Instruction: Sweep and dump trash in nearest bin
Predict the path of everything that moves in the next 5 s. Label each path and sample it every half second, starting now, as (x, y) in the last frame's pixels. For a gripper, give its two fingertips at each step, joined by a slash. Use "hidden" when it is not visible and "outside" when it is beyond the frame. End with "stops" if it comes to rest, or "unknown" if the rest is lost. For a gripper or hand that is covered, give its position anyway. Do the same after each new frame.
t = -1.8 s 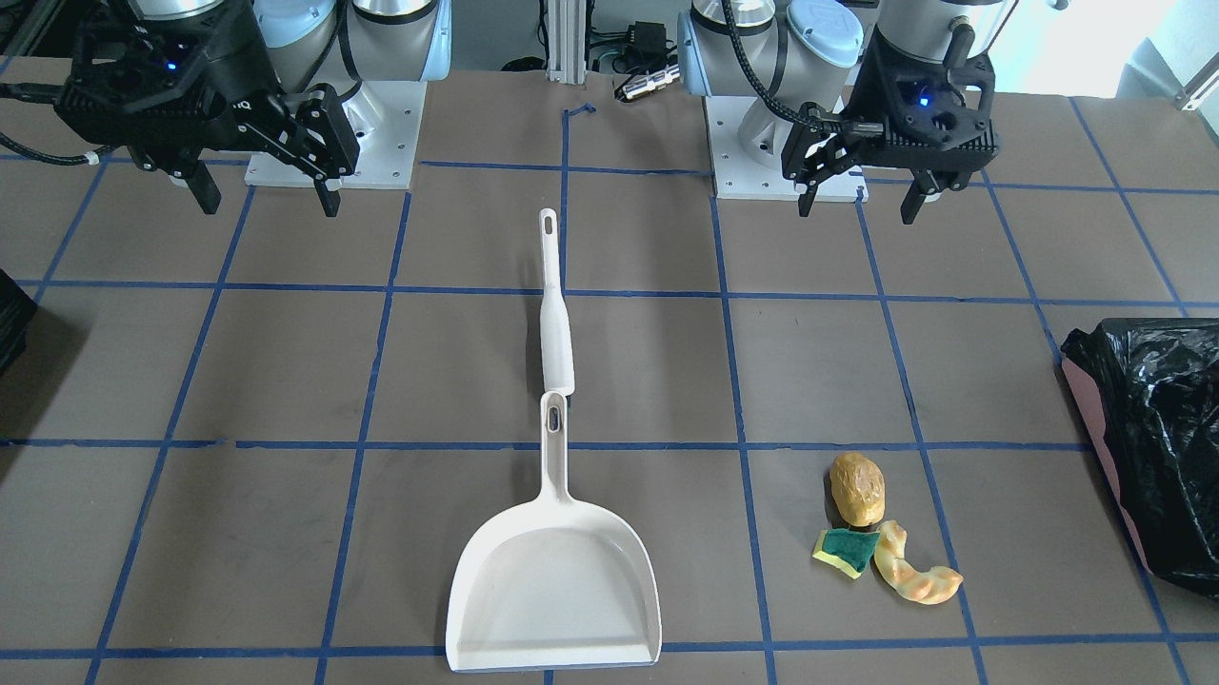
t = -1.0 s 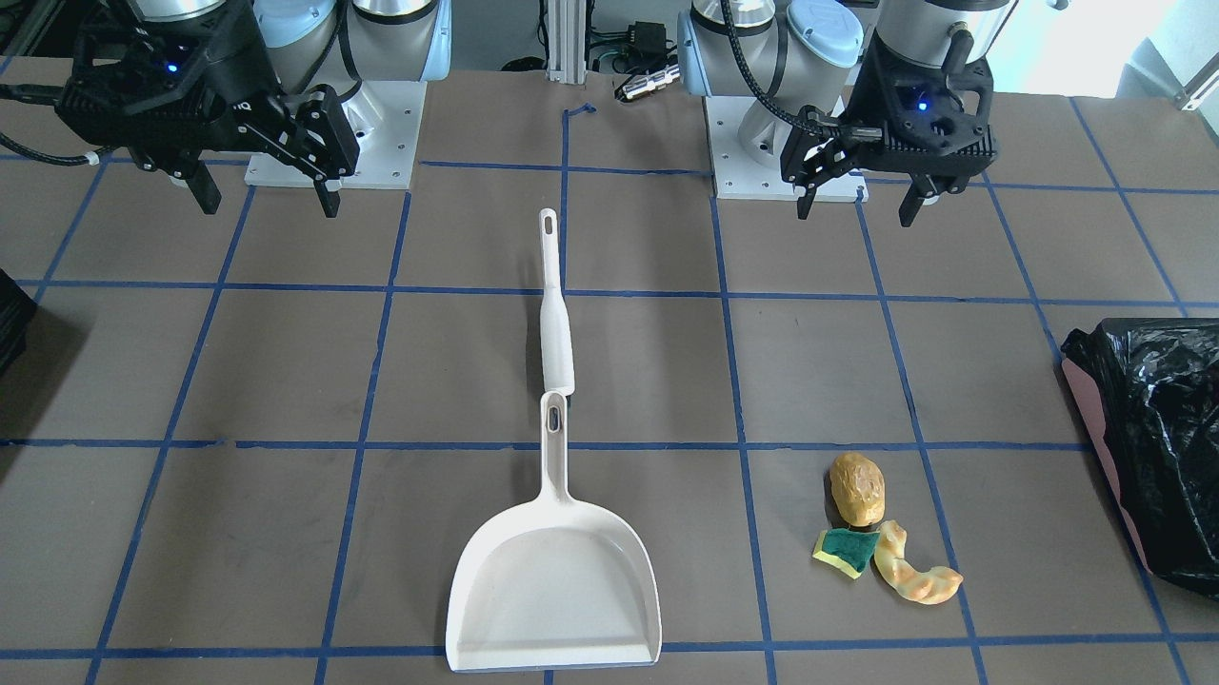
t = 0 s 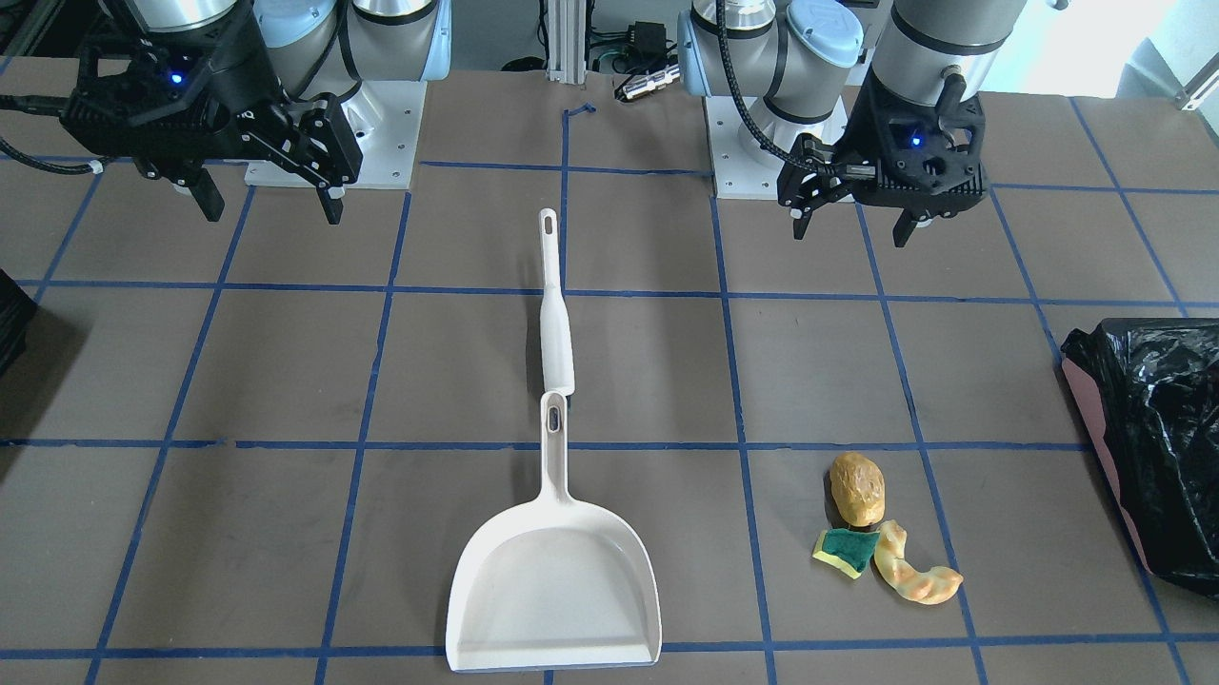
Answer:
robot's left gripper: (891, 243)/(800, 237) (894, 243)/(803, 237) (889, 270)/(799, 264) (869, 329)/(782, 321) (848, 386)/(763, 380) (808, 425)/(723, 419) (761, 468)/(675, 461) (674, 478)/(590, 470) (624, 477)/(543, 468) (593, 453)/(517, 445) (594, 433)/(523, 424)
robot's right gripper: (332, 217)/(221, 213) (337, 217)/(227, 213) (443, 210)/(354, 215) (540, 225)/(467, 230) (564, 248)/(503, 255) (577, 255)/(521, 262) (569, 258)/(529, 264) (559, 260)/(539, 263) stops

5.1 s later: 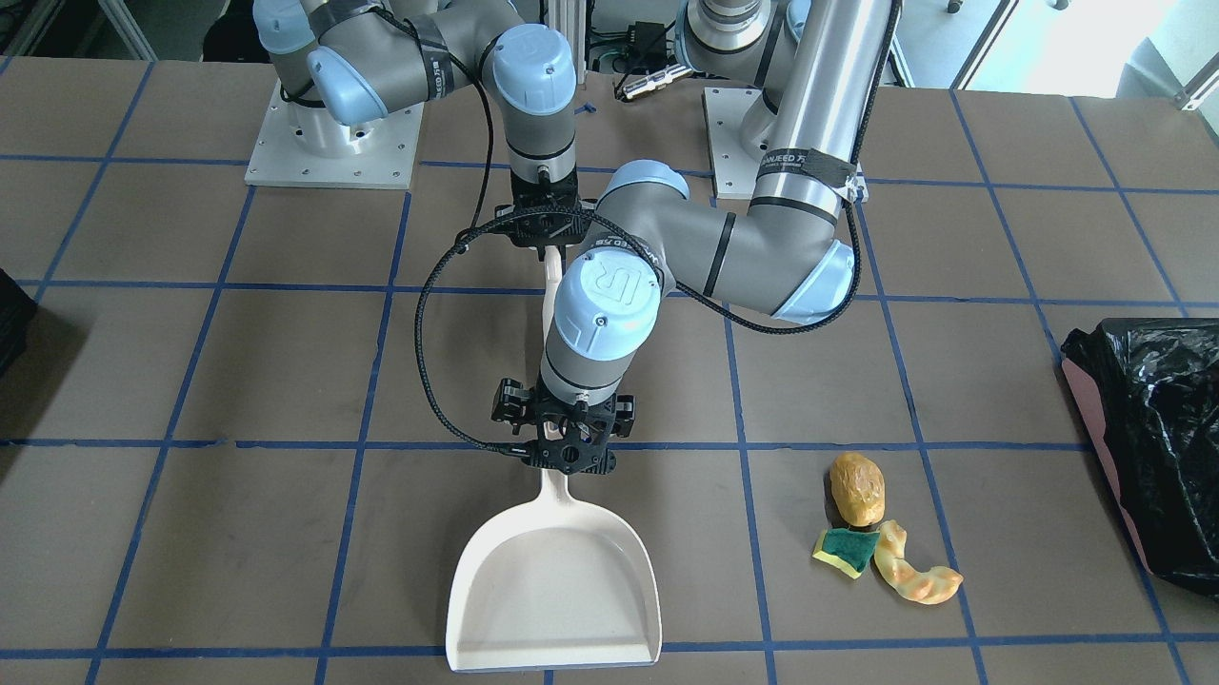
white dustpan: (552, 567) (560, 567) (567, 567) (599, 565) (728, 551) (819, 515) (910, 478) (996, 456) (1066, 475) (1066, 472) (1053, 492)
white hand brush: (554, 312) (555, 311) (556, 309) (554, 309) (546, 313) (557, 324) (569, 335) (588, 358) (629, 418) (663, 432) (682, 429)
robot's left gripper: (593, 433)/(523, 424) (570, 433)/(543, 428) (578, 429)/(552, 424) (661, 425)/(633, 420) (772, 401)/(742, 393) (908, 378)/(881, 360) (1042, 366)/(1019, 342) (1145, 391)/(1125, 365) outside outside/(1215, 428) (1215, 473)/(1203, 447)
robot's right gripper: (560, 255)/(543, 256) (561, 255)/(543, 256) (561, 255)/(543, 256) (561, 254)/(544, 255) (568, 252)/(551, 250) (579, 249)/(563, 244) (594, 258)/(578, 252) (633, 306)/(617, 299) (679, 362)/(662, 352) (720, 370)/(703, 361) (733, 362)/(716, 353)

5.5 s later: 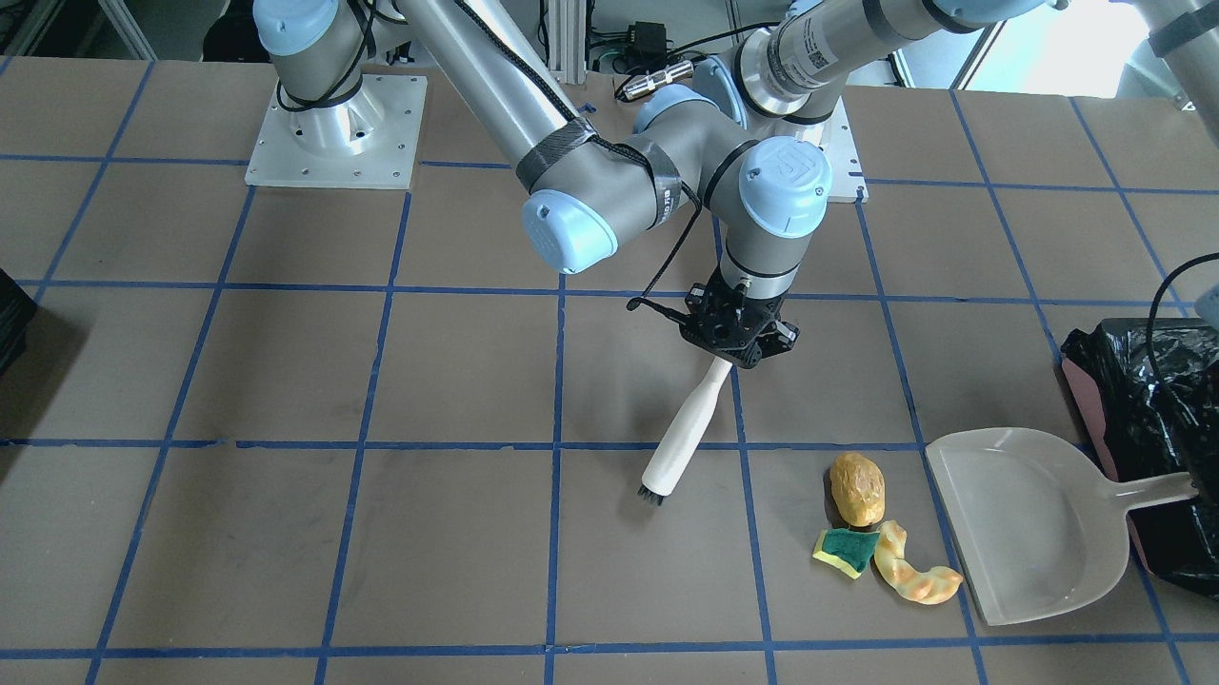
white dustpan: (1040, 519) (1021, 525) (1011, 526) (1006, 525) (1001, 523) (984, 521) (980, 521) (976, 520) (999, 505) (1045, 475) (1120, 422)
white hand brush: (693, 422) (739, 432) (797, 442) (863, 453) (925, 462) (938, 457) (870, 458) (797, 460) (694, 418) (603, 362) (568, 317)
brown potato: (857, 489) (857, 489) (881, 485) (921, 477) (960, 470) (985, 470) (959, 473) (930, 477) (943, 462) (985, 431) (1057, 377)
green and yellow sponge: (846, 552) (842, 550) (869, 545) (917, 537) (963, 528) (980, 520) (963, 527) (945, 534) (964, 522) (1012, 492) (1092, 436)
curved croissant piece: (912, 569) (906, 568) (928, 564) (970, 560) (1009, 555) (995, 554) (990, 550) (986, 547) (1012, 534) (1064, 506) (1146, 453)
robot's left gripper: (1197, 496)/(1183, 469) (1168, 511)/(1157, 484) (1168, 510)/(1157, 483) (1168, 510)/(1157, 483) (1155, 509)/(1145, 482) (1131, 514)/(1122, 487) (1121, 515)/(1113, 488) (1121, 515)/(1112, 488) (1142, 507)/(1133, 480) (1209, 463)/(1196, 434) outside
robot's right gripper: (736, 359)/(719, 350) (776, 361)/(758, 354) (814, 373)/(795, 367) (867, 398)/(847, 395) (900, 378)/(881, 382) (892, 365)/(874, 373) (857, 356)/(837, 359) (796, 354)/(775, 355) (678, 333)/(658, 331) (601, 265)/(582, 265) (570, 238)/(552, 238)

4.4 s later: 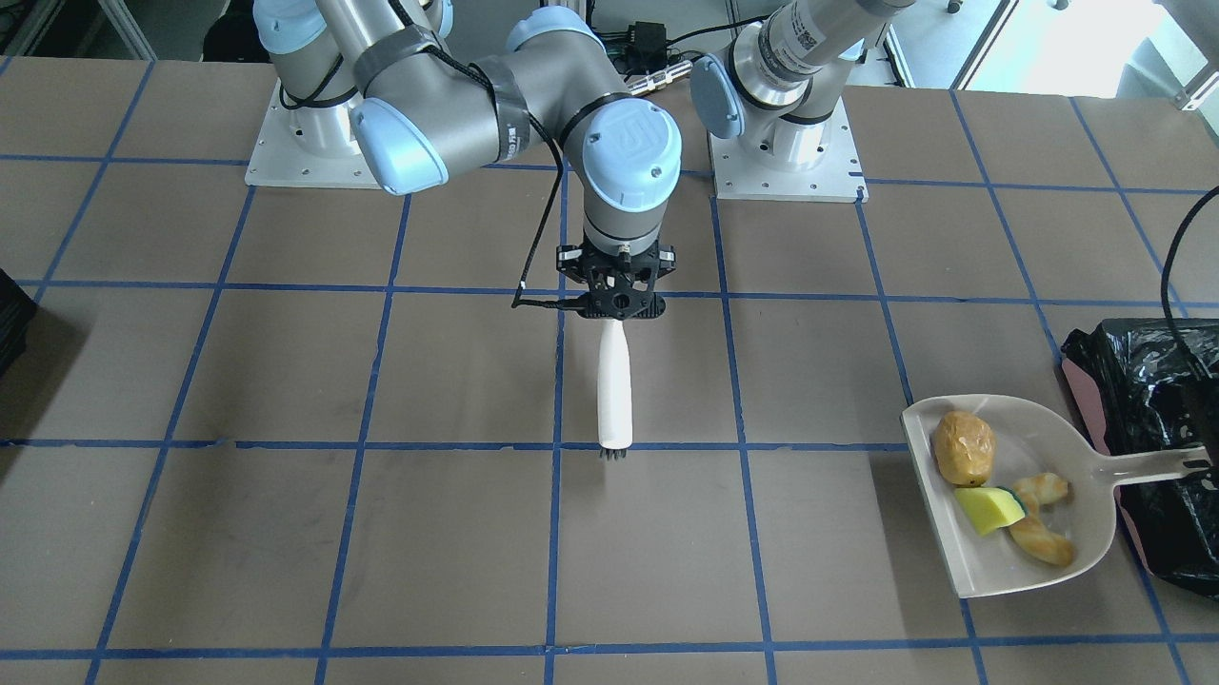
white dustpan: (1023, 491) (1097, 438) (1147, 409) (1178, 396) (1210, 383) (1217, 370) hidden hidden hidden hidden (1210, 433)
white hand brush: (613, 375) (578, 330) (563, 315) (561, 321) (558, 326) (563, 326) (566, 322) (566, 318) stops
brown potato: (964, 447) (1036, 393) hidden hidden hidden hidden hidden hidden hidden hidden hidden
green and yellow sponge: (988, 508) (1069, 452) hidden hidden hidden hidden hidden hidden hidden hidden hidden
curved croissant piece: (1040, 521) (1121, 469) hidden hidden hidden hidden hidden hidden (1179, 451) stops
robot's left gripper: (1186, 478)/(1174, 450) outside outside outside outside outside outside outside outside outside outside
robot's right gripper: (620, 286)/(600, 286) (574, 238)/(556, 238) (566, 243)/(549, 242) (566, 248)/(549, 247) (569, 254)/(551, 253) (580, 264)/(543, 262) (590, 270)/(535, 268) (609, 234)/(531, 234) (560, 215)/(467, 213) (411, 219)/(309, 219) (363, 204)/(264, 202)

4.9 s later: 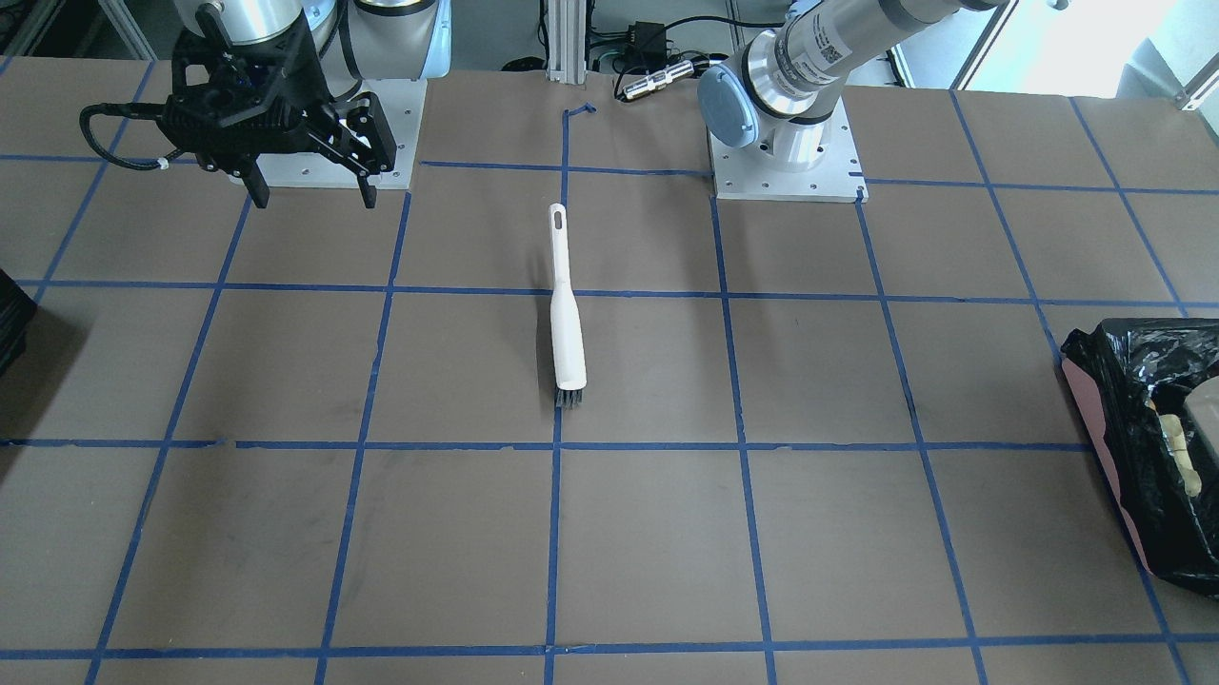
white dustpan: (1217, 422) (1176, 484) (1134, 546) (1011, 574) (902, 593) (822, 599) (749, 590) (682, 584) (632, 583) (583, 582) (563, 576)
robot's left gripper: outside outside outside (1136, 451)/(1102, 428) (984, 452)/(951, 436) (877, 445)/(846, 436) (795, 432)/(765, 427) (706, 430)/(676, 426) (641, 452)/(613, 448) (606, 443)/(579, 439) (583, 433)/(555, 429)
robot's right gripper: (367, 203)/(268, 201) (315, 211)/(213, 204) (311, 214)/(211, 206) (309, 212)/(208, 203) (308, 216)/(207, 207) (313, 234)/(215, 225) (316, 238)/(219, 230) (316, 245)/(219, 236) stops

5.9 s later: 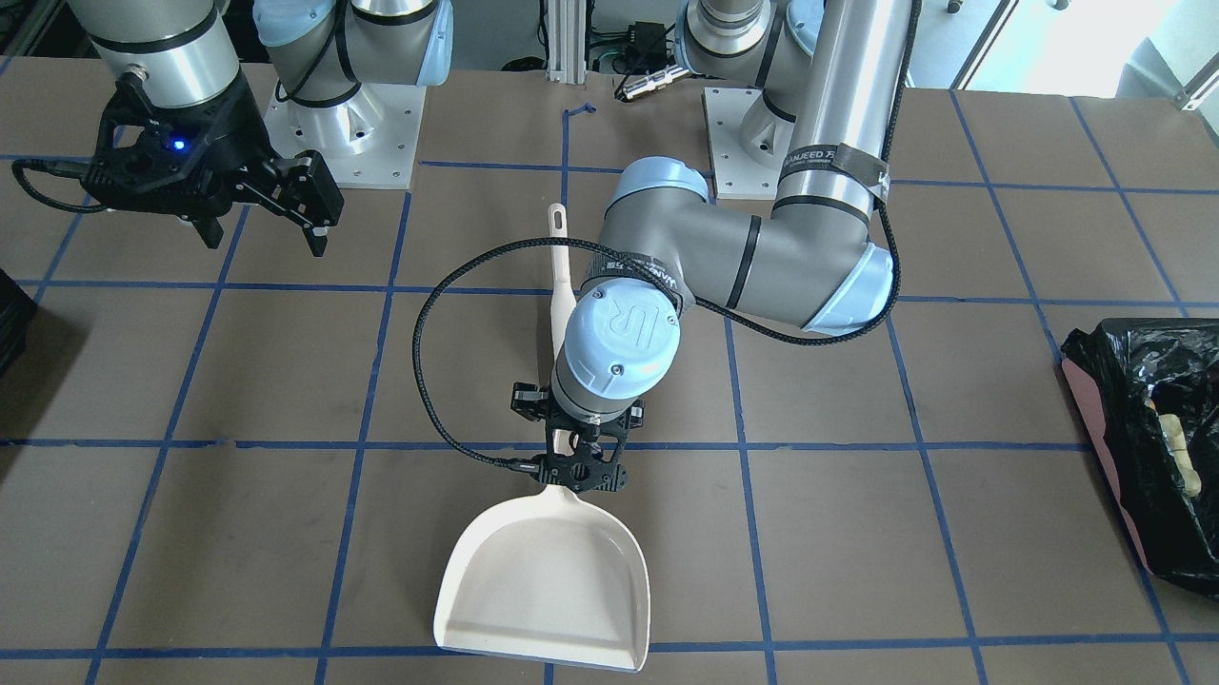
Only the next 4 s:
robot's left gripper: (581, 425)/(554, 422) (576, 430)/(550, 427) (574, 428)/(538, 424) (594, 427)/(519, 418) (652, 439)/(573, 433) (743, 441)/(658, 440) (836, 404)/(744, 411) (885, 349)/(791, 361) (865, 290)/(771, 295)
robot's right gripper: (316, 250)/(219, 241) (316, 249)/(219, 240) (316, 249)/(219, 240) (317, 249)/(221, 241) (319, 249)/(222, 241) (316, 250)/(219, 241) (308, 245)/(210, 236) (300, 238)/(197, 229) (303, 234)/(200, 226)

